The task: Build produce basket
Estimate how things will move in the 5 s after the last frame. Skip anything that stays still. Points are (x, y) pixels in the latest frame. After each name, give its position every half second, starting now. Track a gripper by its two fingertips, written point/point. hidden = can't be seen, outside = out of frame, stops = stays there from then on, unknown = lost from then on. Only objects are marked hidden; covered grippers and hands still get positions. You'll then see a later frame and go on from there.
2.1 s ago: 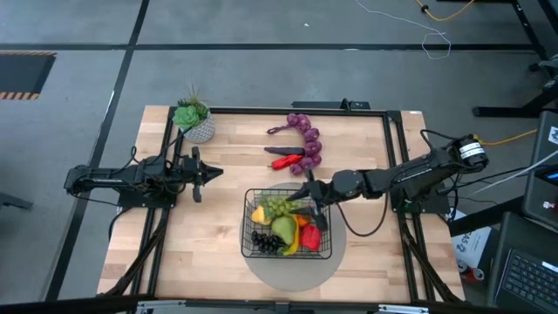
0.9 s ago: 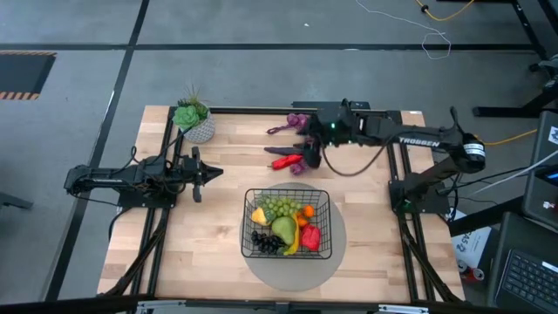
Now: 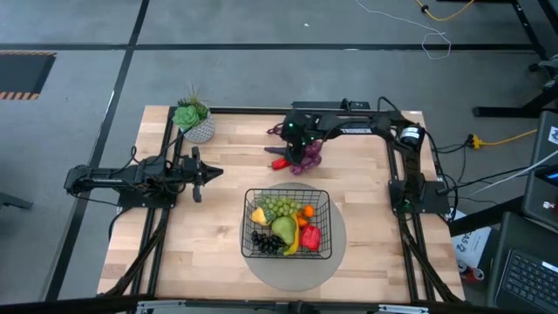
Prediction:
dark purple eggplant: (286, 151) (285, 151) (274, 147) (262, 145) (272, 158) (287, 167) (304, 171) (316, 185) (315, 209) (309, 235) (307, 235)
robot's right gripper: (286, 151)/(289, 143) (290, 158)/(292, 149) (281, 152)/(282, 148) (266, 147)/(267, 142) (276, 166)/(276, 161) (296, 168)/(296, 162) (312, 171)/(314, 164) (334, 192)/(335, 185) (322, 217)/(322, 210) (322, 237)/(317, 231) (318, 228)/(314, 221)

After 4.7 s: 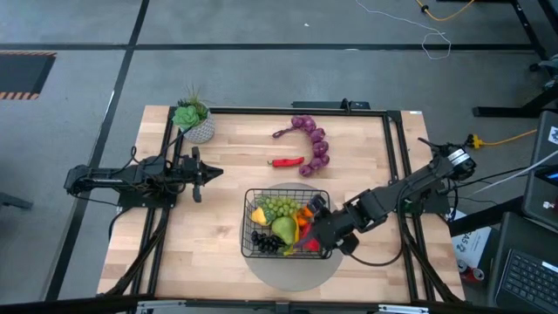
dark purple eggplant: (310, 235) (306, 235) (303, 226) (306, 223) stops
robot's right gripper: (319, 232)/(315, 226) (317, 228)/(312, 222) (315, 225)/(307, 214) (309, 203)/(305, 191) (311, 153)/(312, 141) (291, 136)/(293, 123) (281, 143)/(283, 133) (282, 156)/(284, 146) (285, 164)/(284, 155) (281, 166)/(281, 157) (279, 158)/(279, 154)

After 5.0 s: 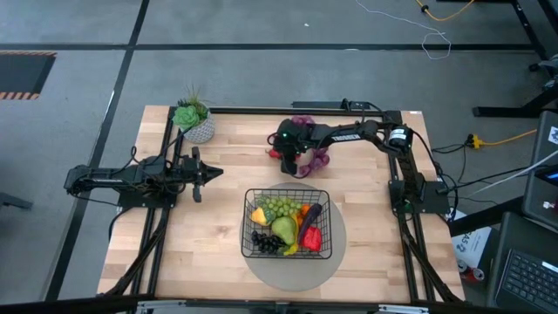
red chili pepper: (283, 155) (273, 152) (281, 161) (301, 187) (308, 199) (312, 211) (318, 218) stops
robot's right gripper: (279, 158)/(279, 154) (266, 147)/(266, 143) (274, 167)/(271, 164) (306, 191)/(303, 188) (311, 208)/(305, 204) (309, 208)/(302, 201) (298, 175)/(293, 164) (299, 117)/(302, 107) (287, 123)/(291, 115) (278, 139)/(280, 130) (281, 140)/(282, 132)

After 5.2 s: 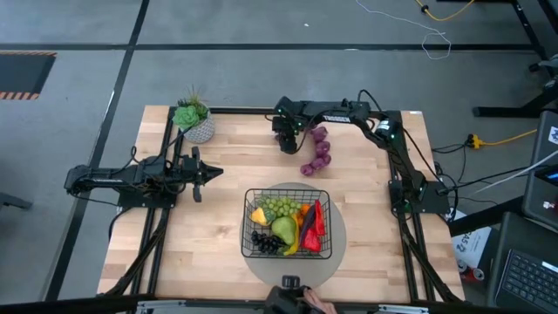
string of purple onions: (312, 142) (314, 144) (313, 143) (301, 140) (303, 133) (317, 147) (318, 183) (313, 198) (308, 198) (303, 200) (299, 204)
robot's right gripper: (282, 141)/(283, 133) (284, 141)/(284, 138) (280, 134)/(280, 134) (262, 131)/(262, 131) (265, 117)/(265, 117) (289, 137)/(289, 137) (283, 172)/(283, 172) (271, 180)/(271, 180) (269, 187)/(269, 187) (267, 195)/(267, 194) (269, 220)/(269, 219)

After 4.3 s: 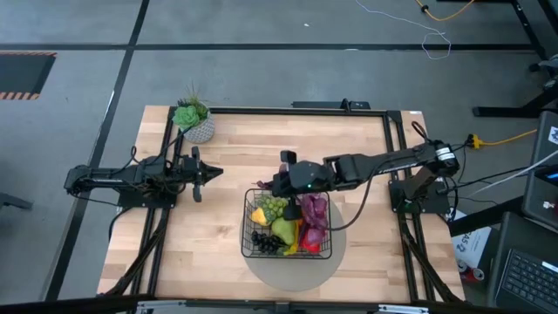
string of purple onions: (305, 199) (301, 203) (296, 206) (292, 210) (290, 212) stops
robot's right gripper: (267, 187)/(267, 187) (268, 214)/(267, 213) (267, 225)/(267, 224) (263, 238)/(262, 236) (273, 256)/(264, 245) (265, 236)/(260, 224) (269, 207)/(266, 194) (305, 191)/(303, 178) (322, 180)/(321, 166) (337, 174)/(335, 160) (352, 172)/(351, 158)

